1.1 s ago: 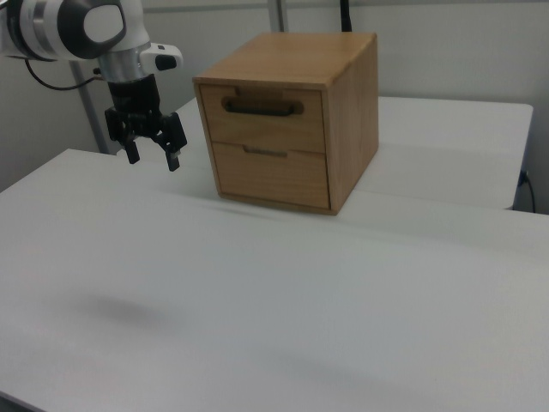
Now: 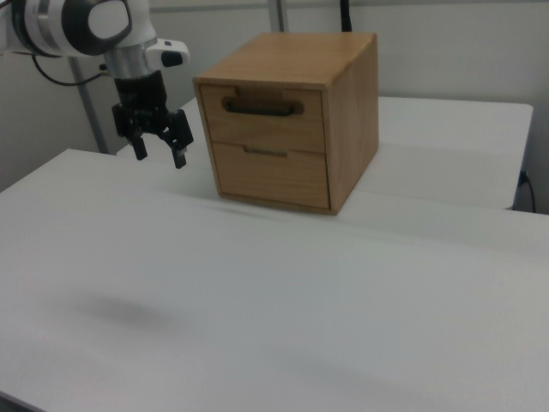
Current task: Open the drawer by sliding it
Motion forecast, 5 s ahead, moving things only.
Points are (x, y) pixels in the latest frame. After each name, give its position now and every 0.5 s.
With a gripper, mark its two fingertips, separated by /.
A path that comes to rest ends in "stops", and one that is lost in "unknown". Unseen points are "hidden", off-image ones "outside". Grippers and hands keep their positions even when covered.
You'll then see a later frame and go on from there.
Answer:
gripper: (181, 167)/(146, 160) (181, 170)/(157, 156) (196, 158)/(193, 133) (224, 142)/(232, 108) (240, 131)/(250, 95) (248, 125)/(254, 91) (254, 122)/(258, 94) (253, 114)/(256, 88) (253, 117)/(256, 96) (254, 121)/(257, 104) (257, 118)/(259, 108)

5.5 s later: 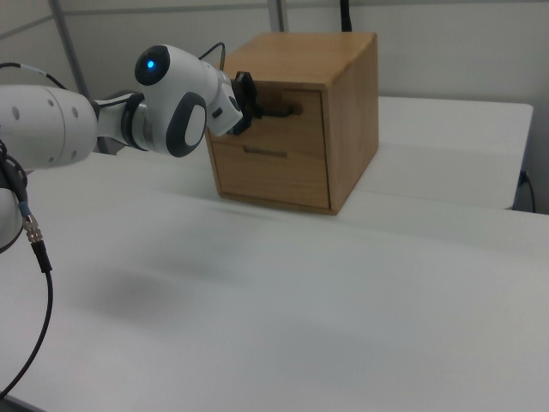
wooden drawer with black handle: (263, 118) (261, 122) (257, 128) (251, 136) (246, 144) (242, 149) stops
gripper: (259, 117)/(260, 110) (258, 118)/(259, 111) (245, 130)/(246, 123) (228, 145)/(230, 138) (216, 156)/(218, 149) (207, 164)/(211, 155) (197, 165)/(209, 141) (169, 155)/(183, 122) (149, 159)/(134, 139) (158, 155)/(128, 144) (166, 162)/(129, 158)

